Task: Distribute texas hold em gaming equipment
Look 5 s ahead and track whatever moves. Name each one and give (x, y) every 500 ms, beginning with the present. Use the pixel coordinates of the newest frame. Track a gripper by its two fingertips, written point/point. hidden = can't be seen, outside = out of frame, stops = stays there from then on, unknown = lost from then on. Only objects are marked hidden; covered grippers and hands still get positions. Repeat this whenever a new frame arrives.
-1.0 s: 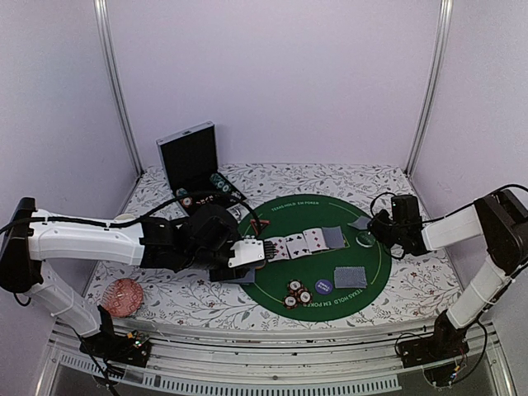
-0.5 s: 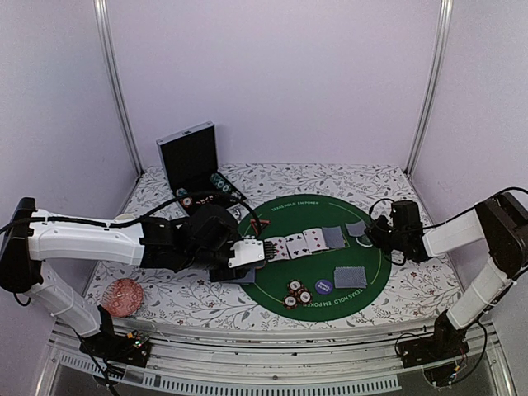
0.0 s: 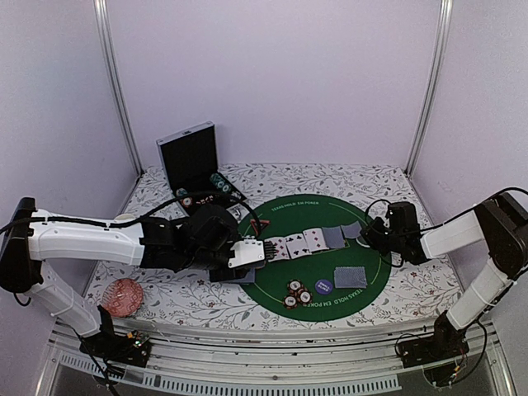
blue-backed card deck: (250, 260) (250, 260) (250, 271) (242, 294) (223, 272) (202, 244) (192, 248) stops
robot's left gripper: (244, 248)/(247, 269) (244, 249)/(247, 269) (247, 255)/(248, 276) (239, 292)/(234, 312) (222, 273)/(220, 296) (191, 235)/(199, 250) (187, 240)/(201, 260) (185, 202)/(205, 227) (105, 175)/(136, 172) (102, 214)/(131, 207) (113, 207)/(142, 204)
robot's right gripper: (362, 231)/(362, 231) (362, 231)/(366, 234) (369, 213)/(378, 222) (369, 205)/(381, 210) (367, 207)/(379, 211) (372, 203)/(385, 206) (377, 202)/(390, 204) (377, 199)/(401, 204) (405, 184)/(429, 191) (418, 197)/(442, 204) (401, 206)/(424, 205)

